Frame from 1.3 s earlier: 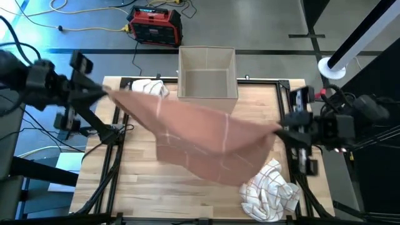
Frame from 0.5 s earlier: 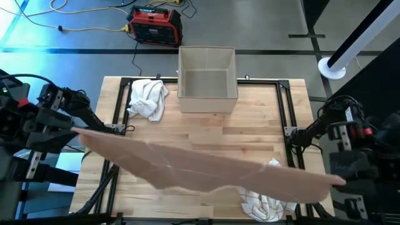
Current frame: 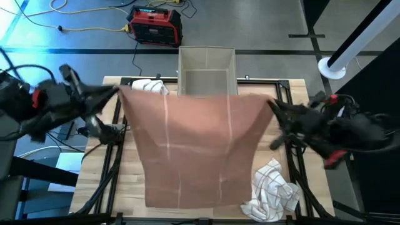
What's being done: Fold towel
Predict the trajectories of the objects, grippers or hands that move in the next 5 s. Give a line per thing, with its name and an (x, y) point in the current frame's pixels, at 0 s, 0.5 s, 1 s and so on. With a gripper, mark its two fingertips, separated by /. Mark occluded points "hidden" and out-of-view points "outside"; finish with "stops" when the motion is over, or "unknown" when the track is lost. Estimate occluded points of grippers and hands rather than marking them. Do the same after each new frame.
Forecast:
pink checked towel: (196, 145) (197, 147) (197, 149) (198, 148) (198, 136) (198, 145) (198, 149) (199, 154) (200, 164) (200, 162) (199, 152)
robot's left gripper: (119, 84)/(120, 85) (135, 83)/(135, 84) (149, 111)/(149, 112) (147, 137)/(147, 138) (155, 93)/(155, 94) (156, 129)/(156, 129) (163, 146)/(163, 147) (159, 159)/(160, 160) (160, 182)/(160, 183) (166, 157)/(166, 158) (156, 109)/(156, 110)
robot's right gripper: (269, 100)/(270, 100) (248, 96)/(249, 95) (248, 113)/(248, 112) (243, 146)/(243, 146) (245, 108)/(246, 108) (238, 140)/(239, 139) (228, 158)/(228, 158) (230, 170)/(230, 170) (234, 187)/(234, 187) (235, 163)/(235, 162) (246, 118)/(246, 118)

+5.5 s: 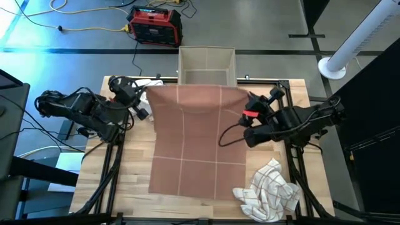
pink checked towel: (198, 141) (199, 149) (199, 156) (200, 149) (201, 151) (202, 156) (202, 161) (202, 161) (202, 161) (202, 162) (201, 166)
robot's left gripper: (145, 86)/(146, 86) (153, 97)/(153, 97) (157, 123)/(157, 124) (156, 113)/(156, 114) (153, 106)/(153, 107) (153, 128)/(153, 128) (153, 156)/(153, 156) (154, 165)/(154, 167) (151, 167)/(150, 175) (159, 173)/(158, 176) (160, 172)/(160, 172)
robot's right gripper: (249, 94)/(249, 93) (248, 103)/(248, 102) (252, 130)/(252, 130) (253, 103)/(253, 103) (258, 102)/(258, 102) (249, 141)/(249, 141) (242, 184)/(242, 183) (243, 194)/(243, 193) (250, 203)/(251, 195) (240, 193)/(240, 192) (245, 189)/(245, 189)

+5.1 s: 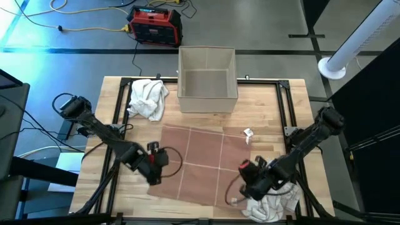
pink checked towel: (201, 166) (196, 163) (191, 160) (189, 159) (189, 159) (189, 159) (189, 159) (189, 159) (189, 159) (189, 159) (191, 162)
white towel with grid pattern: (268, 193) (269, 193) (269, 193) (269, 193) (269, 193) (266, 171) (263, 148) (260, 131) (261, 133) (263, 136) (263, 137)
robot's left gripper: (165, 165)/(165, 165) (162, 164)/(162, 164) (149, 170)/(149, 170) (154, 167)/(154, 167) (162, 163)/(162, 163) (163, 163)/(163, 163) (165, 163)/(165, 163) (166, 163)/(166, 163) (166, 166)/(166, 166) (162, 164)/(162, 164) (156, 164)/(156, 164)
robot's right gripper: (242, 178)/(242, 178) (236, 166)/(236, 166) (225, 149)/(225, 149) (232, 163)/(232, 163) (273, 200)/(273, 200) (269, 165)/(269, 165) (265, 126)/(265, 126) (246, 136)/(246, 136) (253, 155)/(253, 155) (242, 153)/(242, 153) (228, 165)/(228, 165)

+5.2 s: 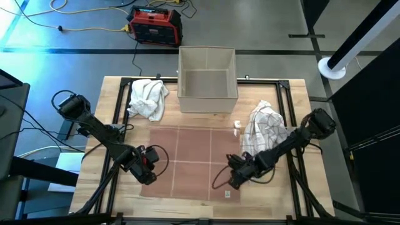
pink checked towel: (192, 164) (195, 165) (195, 165) (195, 165) (195, 165) (196, 164) (198, 164) (198, 164) (197, 157) (197, 150) (198, 155)
robot's left gripper: (154, 167)/(154, 167) (158, 164)/(158, 164) (157, 133)/(157, 133) (160, 129)/(160, 129) (163, 131)/(163, 131) (162, 126)/(162, 126) (162, 121)/(160, 128) (161, 123)/(159, 129) (155, 124)/(155, 124) (154, 114)/(154, 114) (152, 142)/(152, 143)
robot's right gripper: (232, 172)/(232, 172) (232, 167)/(232, 167) (236, 134)/(236, 134) (241, 133)/(241, 132) (238, 140)/(239, 131) (239, 139)/(240, 135) (239, 138)/(239, 137) (239, 138)/(239, 137) (240, 136)/(240, 136) (240, 128)/(240, 127) (242, 154)/(242, 154)

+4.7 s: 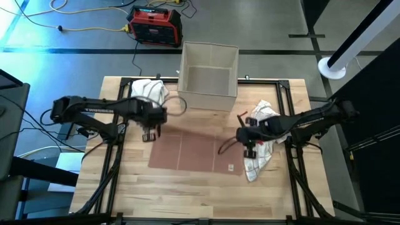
pink checked towel: (198, 148) (199, 159) (201, 161) (204, 164) (207, 167) (200, 168) (190, 162) (188, 160) (188, 160) (192, 159) (207, 153)
robot's left gripper: (153, 125)/(153, 125) (157, 153)/(157, 153) (152, 172)/(151, 174) (155, 171)/(154, 173) (167, 163)/(167, 164) (158, 163)/(158, 163) (149, 151)/(149, 151) (149, 149)/(149, 149) (143, 149)/(143, 149) (142, 152)/(142, 152) (159, 152)/(159, 152)
robot's right gripper: (241, 141)/(241, 140) (242, 163)/(242, 162) (248, 176)/(246, 171) (259, 169)/(258, 164) (249, 158)/(249, 156) (244, 161)/(244, 161) (227, 142)/(227, 142) (231, 138)/(231, 138) (230, 147)/(237, 144) (234, 150)/(234, 150) (244, 131)/(245, 131)

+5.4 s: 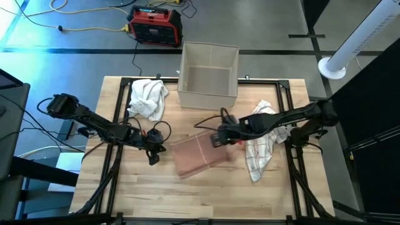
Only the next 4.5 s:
pink checked towel: (202, 153) (197, 156) (195, 154) (195, 154) (195, 154) (195, 154) (193, 157) (186, 160) (172, 165) (161, 169)
robot's left gripper: (166, 151)/(166, 151) (169, 151)/(169, 151) (169, 151)/(169, 151) (169, 151)/(169, 151) (176, 150)/(176, 150) (179, 154)/(179, 154) (174, 161)/(174, 161) (187, 152)/(187, 152) (172, 169)/(172, 169) (146, 167)/(146, 167)
robot's right gripper: (221, 139)/(221, 139) (189, 148)/(190, 148) (181, 147)/(182, 147) (178, 151)/(183, 150) (198, 145)/(202, 143) (200, 133)/(200, 133) (205, 140)/(205, 140) (218, 141)/(218, 141) (222, 138)/(222, 138) (223, 137)/(223, 137)

